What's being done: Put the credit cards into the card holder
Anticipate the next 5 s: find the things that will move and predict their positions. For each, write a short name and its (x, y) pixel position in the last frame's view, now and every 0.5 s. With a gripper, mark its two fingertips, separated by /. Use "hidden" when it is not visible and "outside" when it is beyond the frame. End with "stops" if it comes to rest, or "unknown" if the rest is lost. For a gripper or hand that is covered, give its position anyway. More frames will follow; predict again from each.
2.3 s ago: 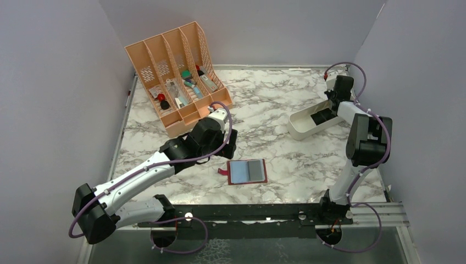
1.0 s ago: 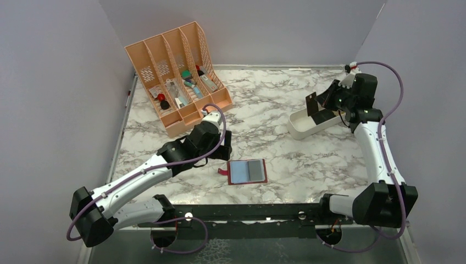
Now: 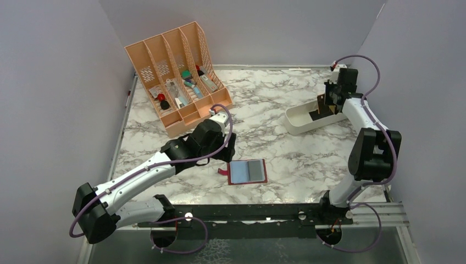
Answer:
gold credit card: (333, 109) (336, 109) (336, 108) (336, 108) (336, 107) (336, 107) (336, 107) (337, 107) (337, 107) (324, 108) (305, 108)
robot's right gripper: (327, 99)/(327, 99) (331, 101)/(331, 101) (330, 102)/(330, 102) (330, 101)/(330, 101) (330, 97)/(338, 97) (333, 107)/(346, 105) (338, 107)/(345, 106) (340, 106)/(343, 105) (340, 104)/(342, 104) (339, 100)/(339, 100) (320, 92)/(320, 92)

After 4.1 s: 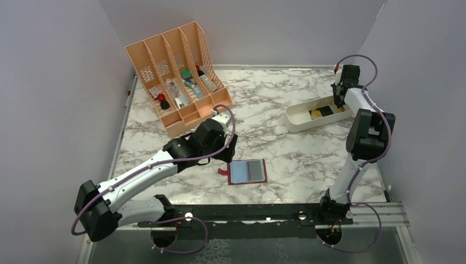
gold credit card: (338, 107) (319, 108) (300, 108) (272, 132) (255, 157) (253, 167) stops
robot's left gripper: (215, 145)/(234, 152) (215, 144)/(233, 151) (219, 148)/(233, 153) (232, 159)/(232, 159) (229, 170)/(229, 170) stops
robot's right gripper: (341, 103)/(342, 103) (336, 99)/(336, 99) (313, 95)/(313, 95) (274, 132)/(274, 132) (257, 155)/(257, 155) (257, 165)/(257, 165) stops

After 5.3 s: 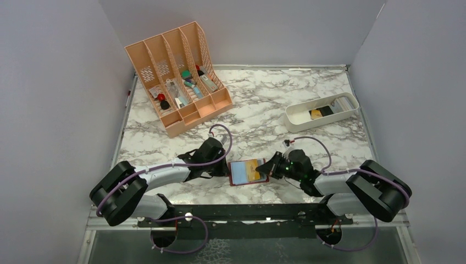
red card holder: (248, 172) (248, 173) (248, 172) (247, 172) (247, 173) (247, 174) (245, 174) (241, 175) (237, 177) (240, 176) (241, 176)
gold credit card: (253, 170) (249, 171) (246, 171) (243, 172) (242, 172) (241, 173) (238, 174) (234, 175) (235, 176) hidden hidden
robot's left gripper: (230, 172)/(230, 172) (230, 173)/(230, 173) (230, 174)/(230, 174) (229, 175)/(229, 175) (229, 176)/(229, 176) (222, 166)/(231, 166) (217, 173)/(225, 173) (224, 172)/(224, 172) (227, 174)/(227, 174) (237, 173)/(237, 173) (235, 170)/(235, 170)
robot's right gripper: (257, 168)/(257, 168) (253, 170)/(253, 170) (245, 170)/(247, 171) (250, 170)/(255, 170) (244, 173)/(246, 173) (246, 169)/(253, 168) (256, 164)/(267, 164) (251, 166)/(261, 167) (246, 166)/(253, 168) (243, 165)/(248, 168) (242, 169)/(245, 170)

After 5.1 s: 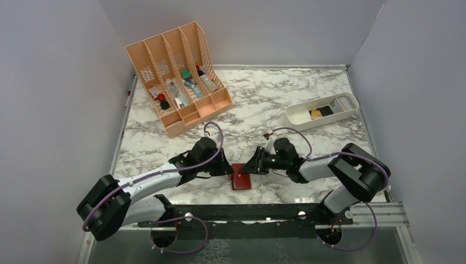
robot's left gripper: (234, 171)/(234, 171) (234, 171)/(236, 171) (225, 163)/(227, 163) (224, 175)/(224, 175) (230, 173)/(230, 173) (231, 173)/(231, 173) (231, 174)/(231, 174) (231, 174)/(231, 174) (231, 173)/(231, 173) (234, 167)/(234, 167) (233, 169)/(233, 169)
robot's right gripper: (240, 170)/(242, 170) (239, 169)/(241, 169) (242, 169)/(242, 169) (241, 173)/(242, 173) (237, 176)/(238, 176) (236, 176)/(238, 176) (234, 177)/(237, 177) (232, 177)/(235, 177) (234, 176)/(234, 176) stops

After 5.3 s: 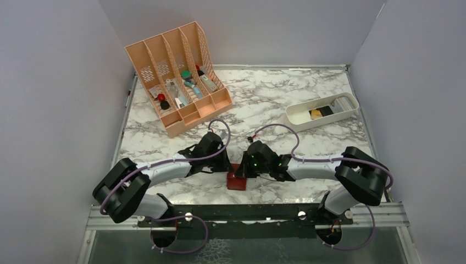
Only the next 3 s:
robot's left gripper: (233, 169)/(233, 169) (233, 169)/(233, 168) (233, 168)/(233, 168) (231, 168)/(232, 168) (229, 168)/(230, 168) (226, 149)/(232, 149) (203, 130)/(222, 134)
robot's right gripper: (236, 173)/(236, 173) (236, 173)/(236, 173) (237, 171)/(237, 171) (234, 169)/(234, 169) (234, 169)/(236, 169) (241, 149)/(256, 147) (275, 143)/(292, 142)

